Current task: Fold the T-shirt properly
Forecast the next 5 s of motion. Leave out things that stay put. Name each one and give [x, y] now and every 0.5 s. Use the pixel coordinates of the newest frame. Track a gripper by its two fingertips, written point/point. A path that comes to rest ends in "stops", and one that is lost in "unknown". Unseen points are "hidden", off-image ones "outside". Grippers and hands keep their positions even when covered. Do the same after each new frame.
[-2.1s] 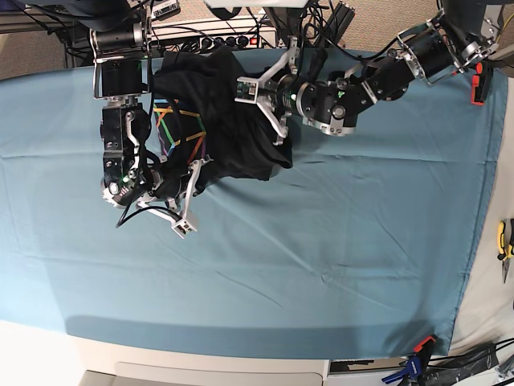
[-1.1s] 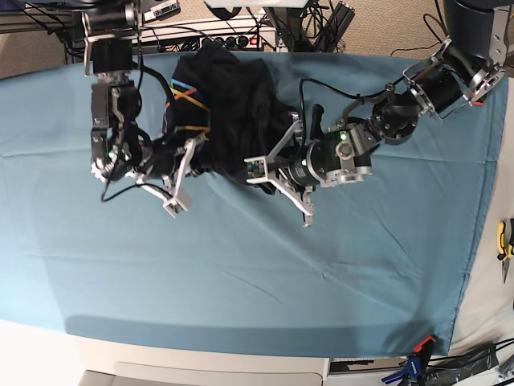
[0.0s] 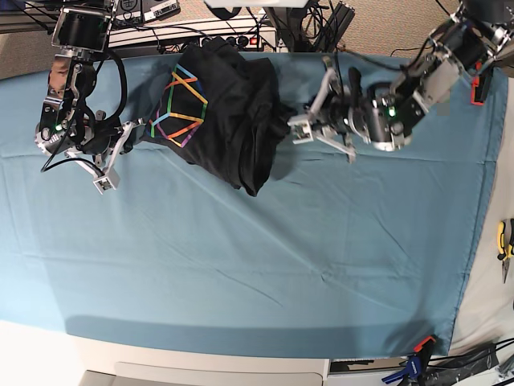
black T-shirt with colorful print: [223, 114] [223, 114] [223, 114] [223, 114] [223, 114] [224, 114] [225, 115] [222, 122] [238, 127] [247, 130] [247, 130]
robot's left gripper: [309, 113]/[308, 112] [294, 101]/[293, 101] [281, 96]/[281, 95] [263, 101]/[262, 100] [257, 107]/[257, 106] [275, 87]/[275, 86] [265, 86]/[265, 86] [256, 122]/[256, 122] [265, 159]/[264, 158] [267, 173]/[267, 172] [300, 220]/[300, 219]
robot's right gripper: [130, 136]/[129, 136] [139, 153]/[139, 153] [140, 167]/[140, 167] [145, 160]/[145, 160] [151, 152]/[151, 152] [182, 150]/[182, 150] [180, 147]/[179, 147] [166, 134]/[166, 134] [182, 110]/[182, 110] [203, 95]/[203, 96] [133, 130]/[132, 130]

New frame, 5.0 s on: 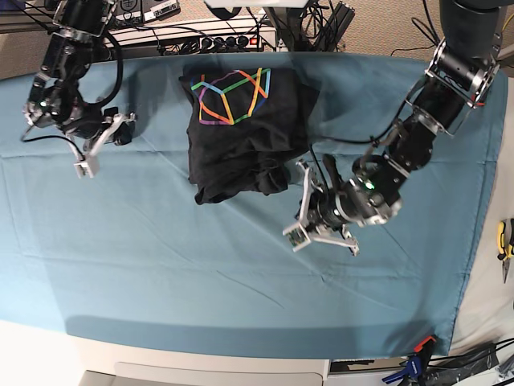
robot's left gripper: [300, 220]/[300, 219] [285, 179]/[285, 178] [274, 158]/[273, 157] [274, 160]/[274, 160] [277, 154]/[276, 153] [276, 182]/[276, 181] [325, 231]/[325, 230] [348, 272]/[348, 272] [288, 199]/[288, 199] [271, 174]/[270, 173] [277, 150]/[277, 150]
robot's right gripper: [133, 130]/[132, 130] [170, 153]/[170, 154] [233, 134]/[233, 134] [235, 104]/[235, 105] [227, 106]/[227, 106] [226, 108]/[226, 108] [226, 108]/[226, 108] [232, 136]/[231, 136] [224, 166]/[223, 166] [118, 176]/[118, 176] [140, 181]/[139, 181]

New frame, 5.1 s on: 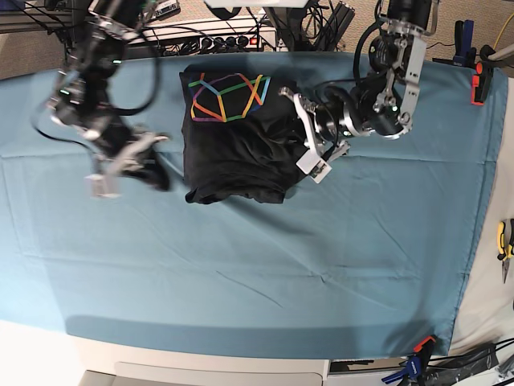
robot's left gripper: [274, 140]/[273, 140] [260, 119]/[259, 118] [228, 104]/[227, 103] [255, 116]/[254, 116] [265, 114]/[264, 114] [301, 108]/[300, 107] [342, 137]/[341, 137] [453, 127]/[452, 126] [465, 45]/[464, 44] outside outside
robot's right gripper: [172, 180]/[171, 180] [235, 182]/[235, 182] [229, 182]/[229, 182] [216, 183]/[215, 183] [177, 198]/[176, 198] [159, 217]/[159, 217] [134, 219]/[134, 219] [70, 182]/[69, 182] [58, 74]/[58, 74] [84, 4]/[83, 4] outside

